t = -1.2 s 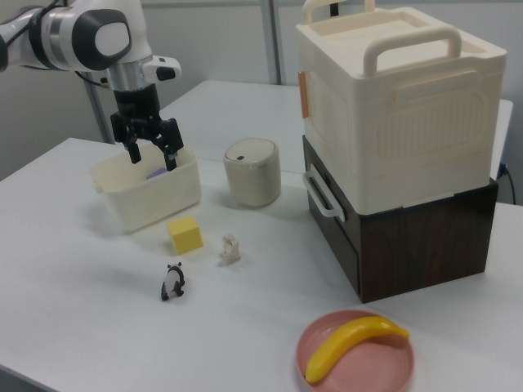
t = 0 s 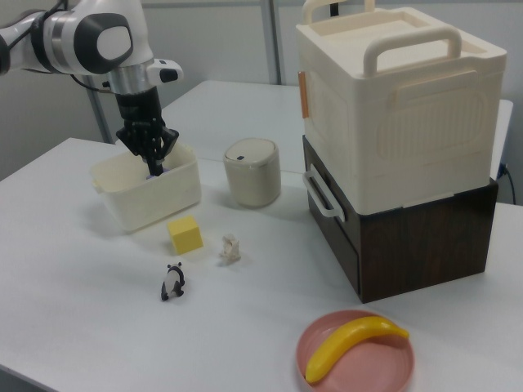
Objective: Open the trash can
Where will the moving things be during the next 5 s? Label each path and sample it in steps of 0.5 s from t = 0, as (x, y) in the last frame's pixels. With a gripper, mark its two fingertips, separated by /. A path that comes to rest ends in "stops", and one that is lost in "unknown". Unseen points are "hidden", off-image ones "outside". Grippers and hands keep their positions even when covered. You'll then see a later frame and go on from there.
small cream trash can: (253, 172) (253, 172) (253, 172) (253, 172) (251, 171) (250, 170) (250, 170) (250, 170) (250, 165) stops
gripper: (160, 174)/(156, 174) (192, 158)/(189, 158) (225, 140)/(222, 140) (257, 159)/(255, 159) (256, 157)/(253, 157) (250, 150)/(247, 150) (245, 153)/(242, 153) (244, 153)/(241, 152) (231, 130)/(227, 129) (195, 164)/(169, 159) (182, 167)/(151, 161)

